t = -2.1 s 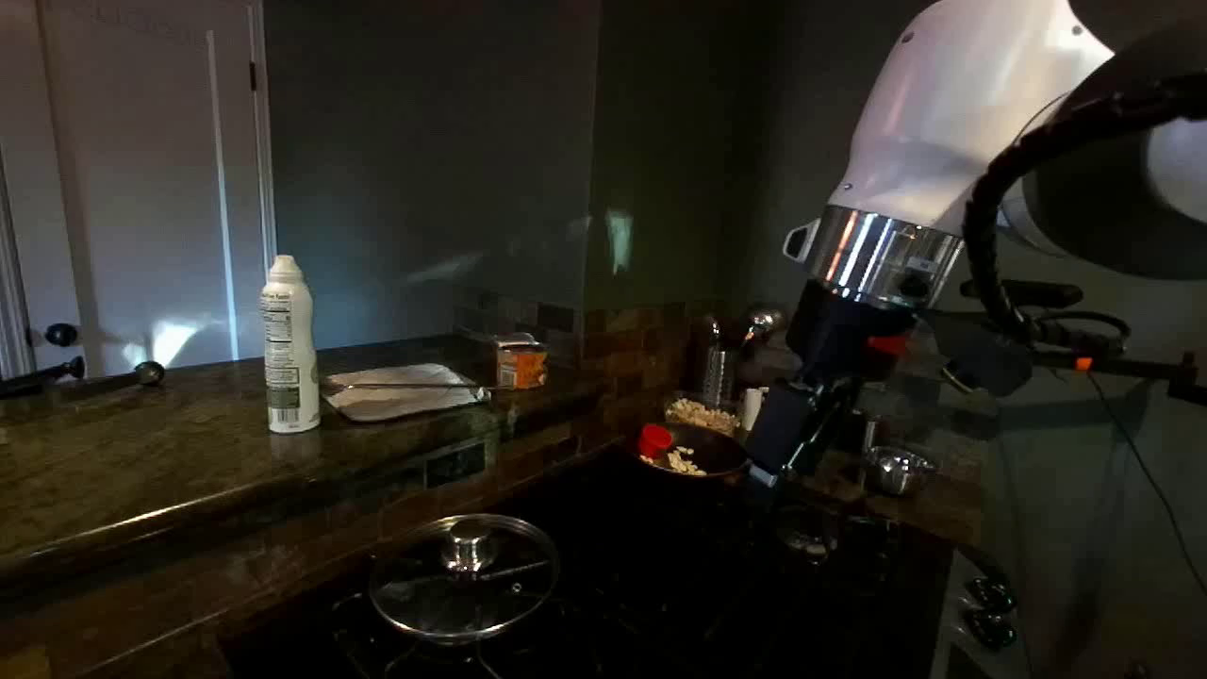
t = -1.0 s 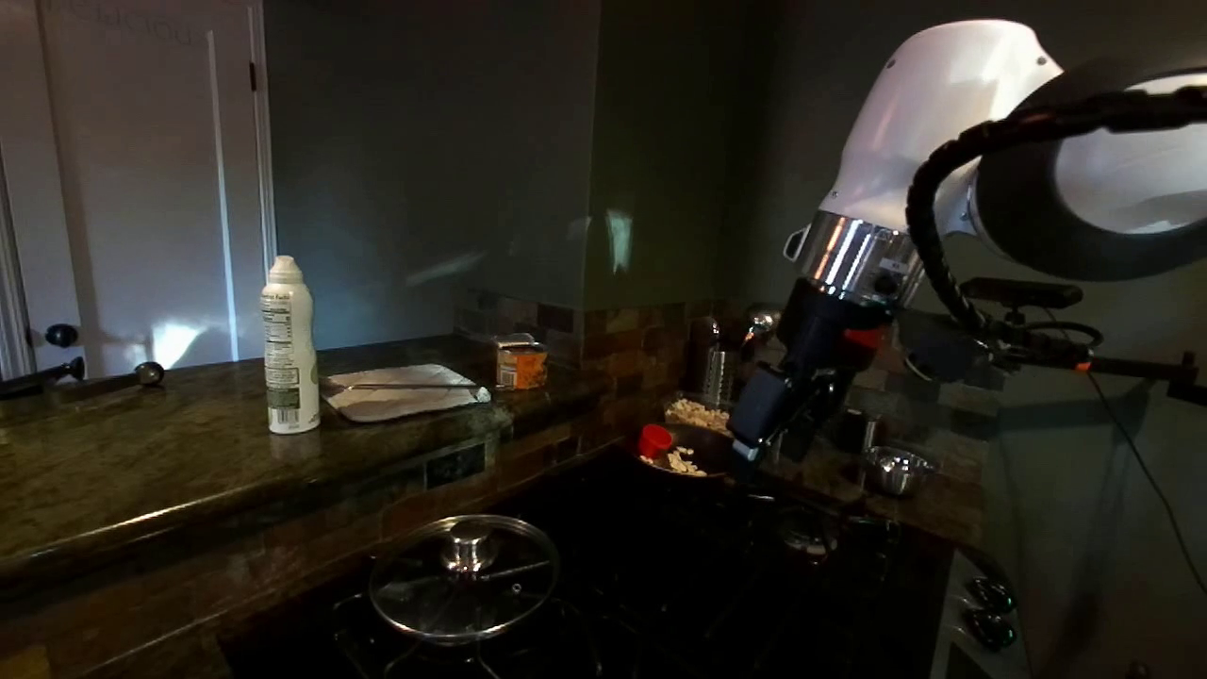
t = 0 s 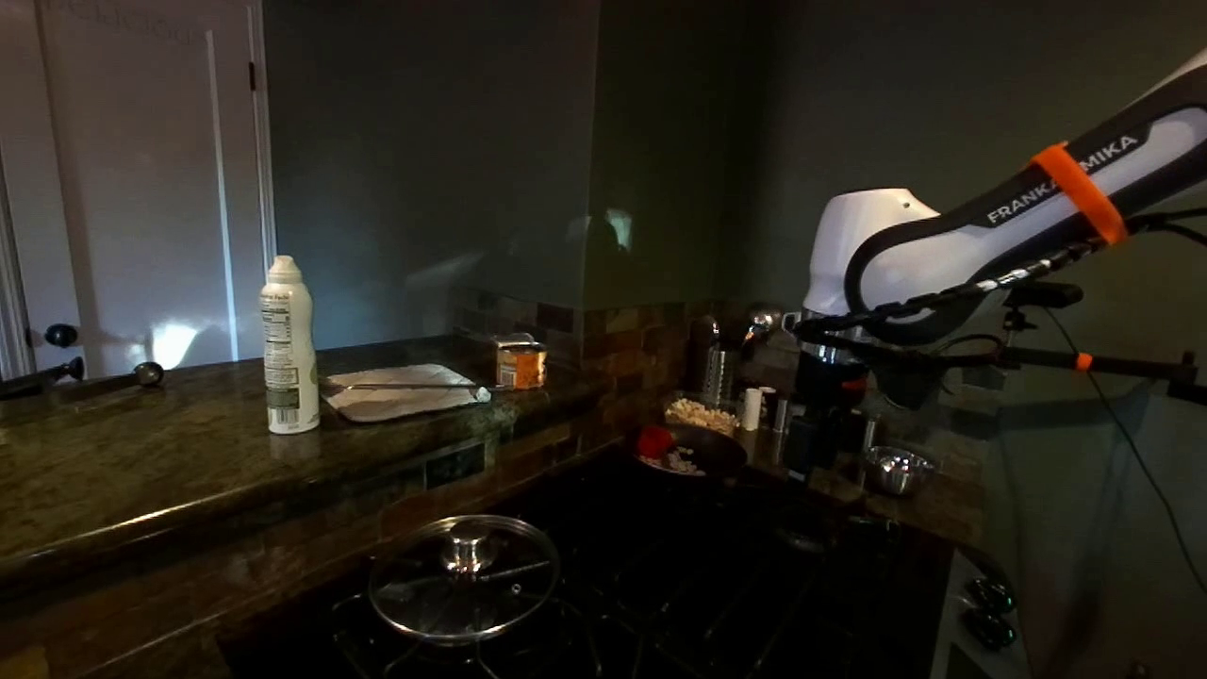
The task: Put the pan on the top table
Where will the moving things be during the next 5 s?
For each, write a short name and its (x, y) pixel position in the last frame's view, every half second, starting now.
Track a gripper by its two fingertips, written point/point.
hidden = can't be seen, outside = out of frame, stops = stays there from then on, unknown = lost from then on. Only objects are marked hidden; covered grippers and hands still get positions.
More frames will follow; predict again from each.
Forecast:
black frying pan with food and red cup: (705, 458) (705, 458) (705, 458) (705, 458) (705, 458) (705, 456) (704, 451) (704, 447) (697, 438) (691, 411) (663, 377)
gripper: (822, 468)/(799, 496) (788, 448)/(756, 477) (787, 477)/(749, 502) (772, 489)/(731, 506) (759, 484)/(717, 496) (751, 491)/(722, 501) (737, 495)/(731, 497) (734, 491)/(734, 491) (729, 486)/(729, 486) (757, 457)/(757, 457) (745, 428)/(745, 428)

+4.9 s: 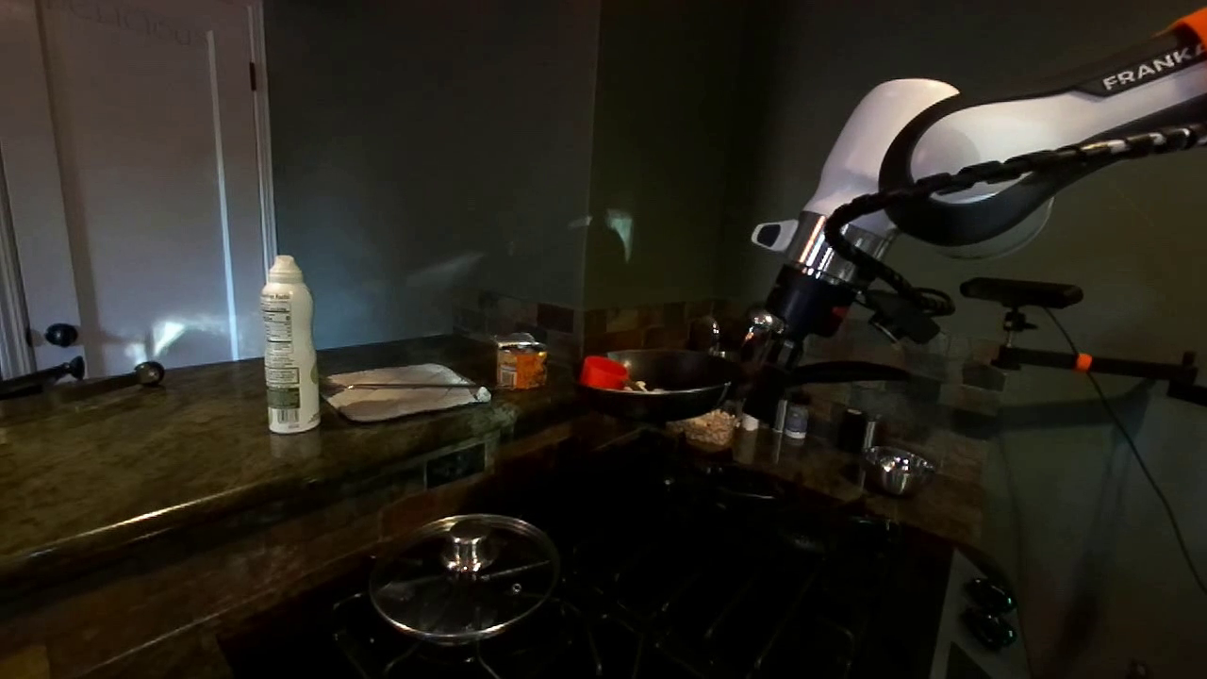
black frying pan with food and red cup: (681, 383) (615, 359) (548, 335) (497, 335) (448, 338) (402, 342) (404, 348) (406, 355) (408, 360) stops
gripper: (745, 428)/(745, 428) (725, 424)/(725, 424) (622, 381)/(622, 381) (527, 366)/(527, 366) (523, 371)/(523, 371) (465, 380)/(465, 380) (444, 369)/(444, 369) (435, 378)/(435, 378) (438, 401)/(438, 401) (424, 400)/(424, 400) (419, 406)/(419, 406)

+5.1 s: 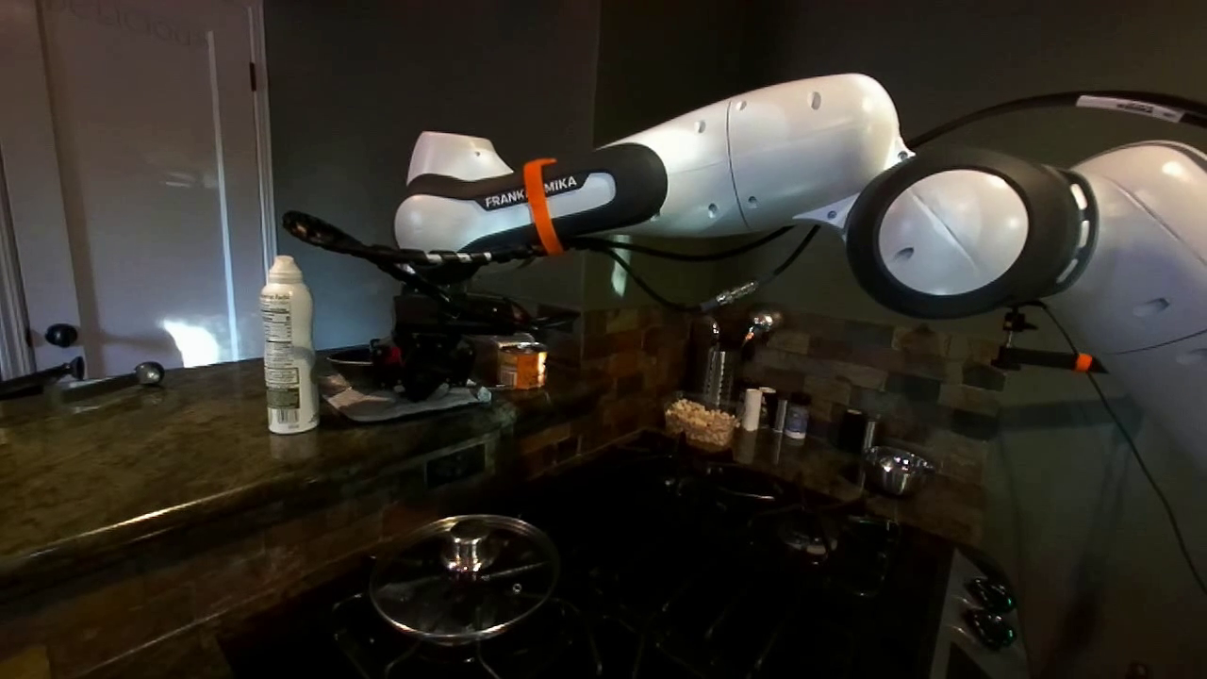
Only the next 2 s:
gripper: (422, 405)/(417, 406) (463, 390)/(421, 396) (475, 338)/(409, 347) (497, 297)/(438, 300) (515, 303)/(462, 303)

